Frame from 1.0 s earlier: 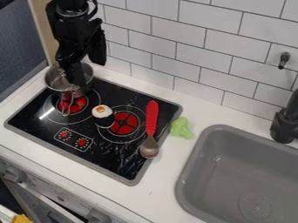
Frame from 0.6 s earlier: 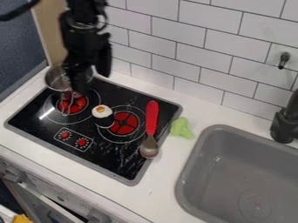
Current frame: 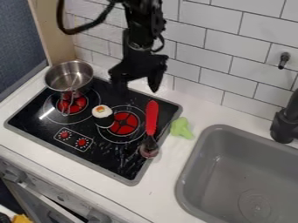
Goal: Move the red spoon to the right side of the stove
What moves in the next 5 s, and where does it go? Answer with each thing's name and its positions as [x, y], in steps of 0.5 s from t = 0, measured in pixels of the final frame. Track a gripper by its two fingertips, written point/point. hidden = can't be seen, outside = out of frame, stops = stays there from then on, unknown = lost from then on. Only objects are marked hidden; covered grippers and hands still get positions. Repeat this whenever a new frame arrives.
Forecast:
red-handled spoon: [150, 130] [151, 130] [159, 129] [160, 129] [146, 119] [123, 90] [89, 71] [71, 77] [68, 90] [84, 100] [107, 97]
toy sushi roll: [103, 116] [103, 116] [103, 116] [103, 116] [103, 116] [103, 116] [103, 116] [103, 116] [106, 116] [118, 117] [146, 122]
black robot gripper: [121, 96]/[154, 91] [139, 115]/[172, 113] [149, 123]/[171, 120] [148, 122]/[163, 119] [133, 111]/[148, 107] [107, 83]/[122, 76] [71, 64]/[85, 56] [56, 71]/[68, 63] [56, 84]/[67, 77] [71, 95]/[82, 87] [94, 91]/[106, 83]

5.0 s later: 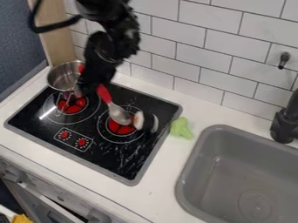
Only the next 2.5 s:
red-handled spoon: [107, 97] [127, 107] [149, 123] [159, 132] [148, 126] [137, 119]
toy sushi roll: [146, 122] [145, 132] [148, 140] [148, 145] [146, 144] [143, 142]
black robot gripper: [94, 91]/[106, 83] [115, 102]/[126, 94] [137, 116]/[148, 108] [147, 125]/[158, 117] [134, 120]/[146, 112] [122, 114]/[134, 107]

